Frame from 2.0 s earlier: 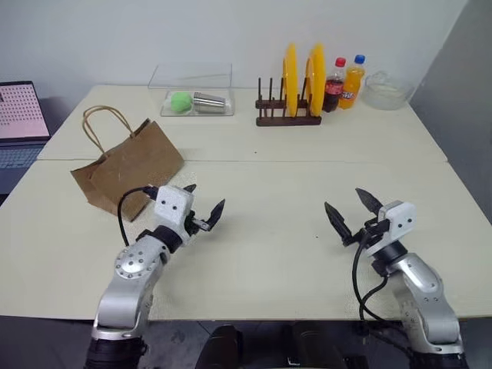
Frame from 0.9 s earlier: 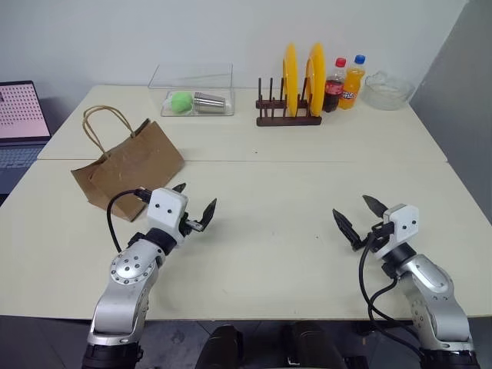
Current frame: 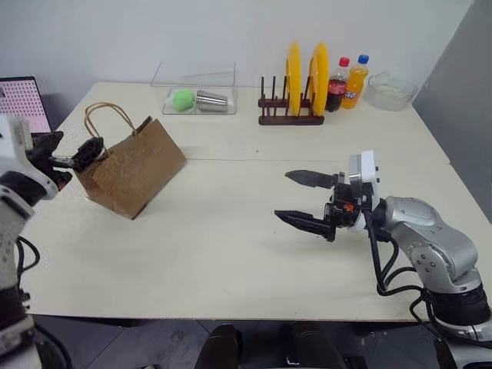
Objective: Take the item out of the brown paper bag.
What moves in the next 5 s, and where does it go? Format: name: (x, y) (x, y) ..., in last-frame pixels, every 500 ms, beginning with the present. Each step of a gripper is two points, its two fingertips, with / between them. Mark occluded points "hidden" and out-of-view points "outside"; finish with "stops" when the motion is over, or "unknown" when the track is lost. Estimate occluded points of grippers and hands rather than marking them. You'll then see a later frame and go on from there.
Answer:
brown paper bag: (129, 169) (129, 169) (129, 169) (183, 161) (248, 154) (249, 154) (249, 155) (249, 155) (249, 155) (248, 155) (244, 155)
left gripper: (63, 133)/(102, 138) (87, 114)/(118, 121) (106, 97)/(111, 100) (173, 88)/(177, 92) (246, 81)/(249, 85) (256, 86)/(258, 92) (254, 89)/(260, 109) (231, 98)/(241, 120) (207, 112)/(218, 133) (198, 130)/(212, 148) (187, 175)/(209, 189)
right gripper: (284, 175)/(274, 212) (281, 171)/(270, 210) (282, 169)/(270, 208) (297, 179)/(280, 213) (314, 193)/(291, 222) (319, 191)/(294, 218) (319, 187)/(293, 214) (316, 183)/(290, 211) (312, 178)/(287, 207) (307, 160)/(286, 188) (305, 107)/(294, 127)

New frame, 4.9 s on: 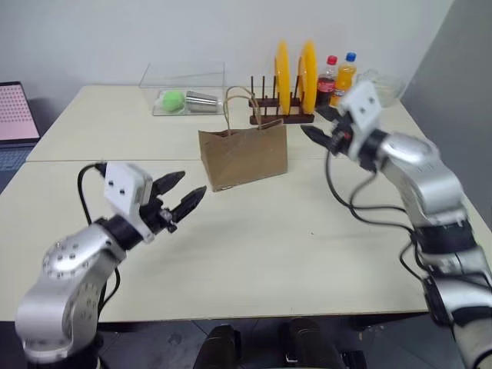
brown paper bag: (244, 155) (244, 156) (243, 158) (245, 167) (254, 192) (260, 201) (265, 199) (270, 197) (270, 197) (269, 194) (269, 190)
left gripper: (185, 172)/(207, 186) (193, 182)/(216, 197) (198, 186)/(219, 203) (204, 193)/(224, 212) (212, 211)/(228, 233) (223, 217)/(234, 244) (241, 212)/(246, 249) (264, 208)/(259, 251) (291, 226)/(278, 263) (297, 226)/(287, 248) (294, 211)/(288, 222)
right gripper: (315, 108)/(301, 126) (273, 108)/(275, 131) (268, 129)/(271, 144) (266, 148)/(270, 158) (268, 164)/(268, 174) (279, 181)/(276, 195) (306, 209)/(298, 236) (327, 234)/(314, 273) (327, 240)/(312, 277) (315, 241)/(302, 273) (292, 240)/(285, 267)

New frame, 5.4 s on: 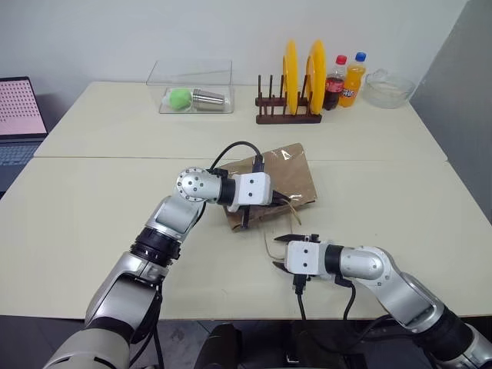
brown paper bag: (268, 187) (263, 180) (259, 174) (257, 171) (258, 174) (257, 175) (256, 175) (254, 172) (251, 165) (251, 162) (248, 161)
white bottle with blue label: hidden hidden (249, 181) (248, 180) (248, 181) (247, 182) (248, 183) (247, 185) (254, 180) (316, 163) (355, 178)
left gripper: (291, 199)/(289, 202) (281, 162)/(279, 165) (273, 133)/(272, 136) (273, 127)/(271, 130) (277, 127)/(275, 130) (277, 124)/(276, 127) (275, 123)/(274, 126) (267, 124)/(266, 128) (261, 124)/(259, 128) (261, 124)/(260, 127) (266, 125)/(264, 128)
right gripper: (274, 239)/(272, 262) (270, 247)/(270, 254) (270, 243)/(269, 254) (279, 223)/(276, 249) (266, 190)/(262, 218) (243, 171)/(240, 198) (240, 171)/(239, 195) (241, 175)/(241, 197) (250, 165)/(250, 196) (318, 146)/(309, 180) (356, 167)/(347, 191)

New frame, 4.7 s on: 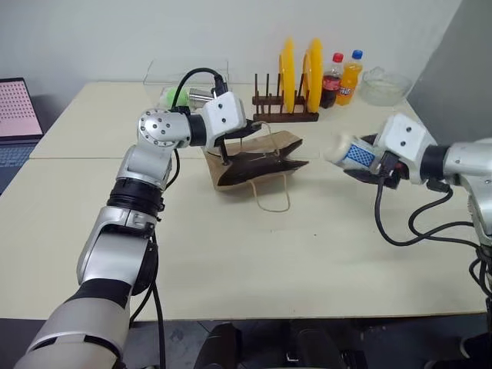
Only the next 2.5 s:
brown paper bag: (252, 161) (249, 161) (249, 161) (248, 161) (247, 156) (245, 151)
white bottle with blue label: (354, 155) (355, 178) (355, 175) (357, 170) (360, 169) (361, 170)
left gripper: (262, 124)/(261, 127) (265, 124)/(263, 127) (261, 120)/(260, 123) (257, 114)/(255, 117) (215, 123)/(229, 135) (168, 143)/(199, 157)
right gripper: (358, 138)/(344, 171) (356, 165)/(346, 192) (350, 159)/(336, 191) (335, 149)/(314, 186) (327, 157)/(298, 185) (341, 165)/(306, 185)

